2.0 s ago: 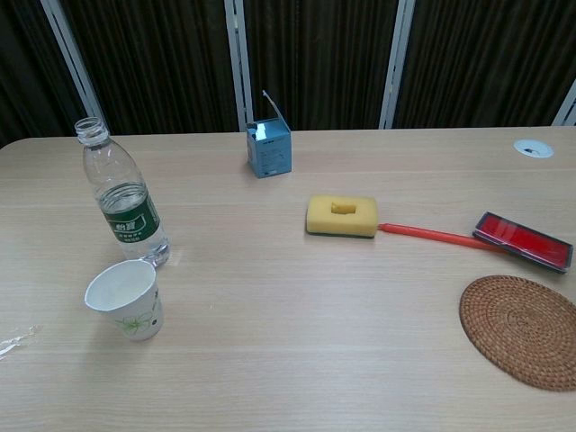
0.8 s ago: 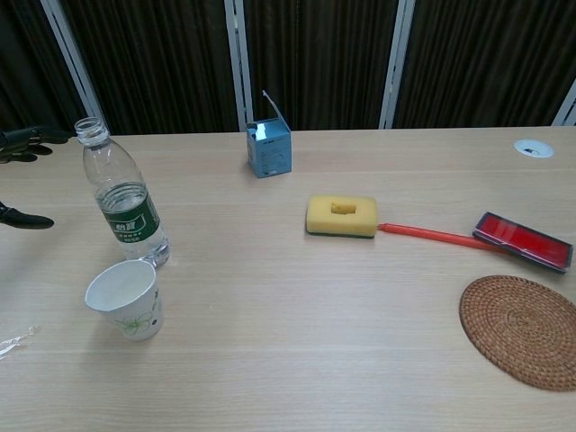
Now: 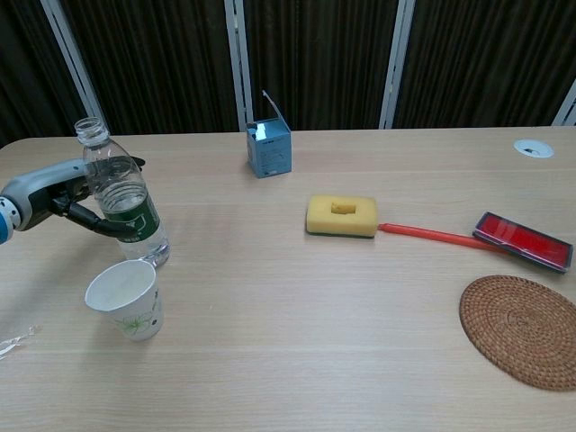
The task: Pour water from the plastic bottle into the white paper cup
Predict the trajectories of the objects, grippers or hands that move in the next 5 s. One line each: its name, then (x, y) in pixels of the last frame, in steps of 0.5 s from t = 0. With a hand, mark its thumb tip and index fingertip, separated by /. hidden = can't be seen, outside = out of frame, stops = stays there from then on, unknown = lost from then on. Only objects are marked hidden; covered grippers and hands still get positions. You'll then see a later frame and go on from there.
clear plastic water bottle with green label: (126, 200) (133, 199) (141, 181) (111, 156) (43, 152) (19, 194) (43, 222) (52, 231) (58, 227) (56, 228) (64, 231)
left robot hand: (136, 232)/(145, 162) (157, 239)/(164, 171) (147, 218)/(166, 182) (119, 195)/(140, 160) (50, 191)/(77, 160) (19, 231)/(52, 192) (38, 255)/(64, 202) (43, 255)/(79, 204) (44, 245)/(85, 198) (39, 241)/(83, 198) (45, 243)/(91, 200)

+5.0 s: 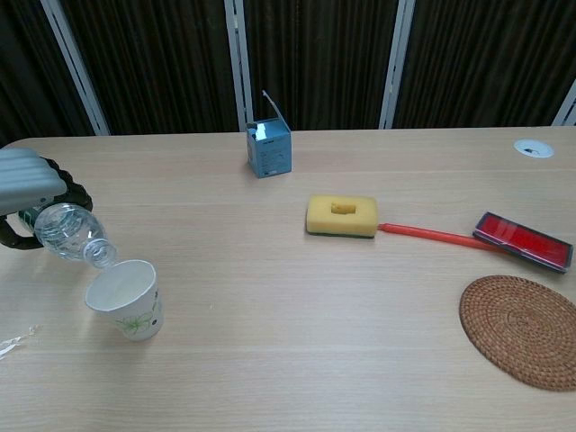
clear plastic water bottle with green label: (64, 231) (55, 228) (54, 227) (54, 226) (55, 224) (58, 203) (70, 145) (102, 126) (111, 160) (111, 189) (111, 196)
left robot hand: (45, 243)/(91, 200) (35, 237)/(84, 196) (33, 236)/(83, 196) (34, 233)/(84, 193) (35, 233)/(84, 193) (47, 226)/(89, 181) (83, 185)/(104, 147) (123, 166)/(134, 134) (128, 195)/(138, 164) (126, 225)/(138, 189) (127, 232)/(140, 195)

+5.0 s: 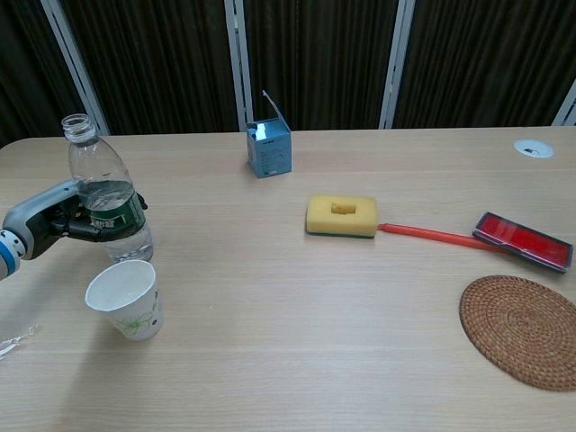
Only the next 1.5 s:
left robot hand: (127, 232)/(140, 195) (131, 239)/(128, 169) (87, 220)/(92, 141) (46, 206)/(66, 116)

